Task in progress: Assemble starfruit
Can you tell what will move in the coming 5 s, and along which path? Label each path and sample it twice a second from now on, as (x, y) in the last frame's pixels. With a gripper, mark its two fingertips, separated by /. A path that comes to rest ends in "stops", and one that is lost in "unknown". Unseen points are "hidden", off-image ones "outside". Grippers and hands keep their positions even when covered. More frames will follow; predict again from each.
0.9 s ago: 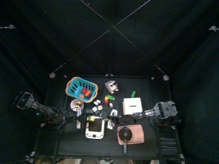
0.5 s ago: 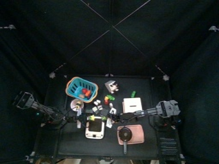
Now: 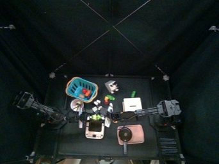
green starfruit half: (94, 117) (94, 116) (95, 114) (95, 113) (94, 113) stops
green starfruit half: (99, 117) (98, 115) (97, 113) (97, 112) (97, 111) stops
robot's left gripper: (93, 116)/(93, 122) (93, 113)/(94, 119) (93, 113)/(94, 120) (93, 113)/(94, 119) (93, 113)/(94, 119) (93, 113)/(94, 119) (93, 113)/(94, 119) (93, 112)/(94, 119) (93, 113)/(94, 119) (93, 112)/(94, 118) (92, 111)/(93, 117)
robot's right gripper: (98, 120)/(99, 114) (97, 119)/(99, 111) (96, 117)/(98, 110) (96, 115)/(98, 109) (96, 115)/(98, 109) (95, 115)/(97, 109) (96, 115)/(98, 109) (96, 115)/(98, 109) (95, 116)/(97, 110) stops

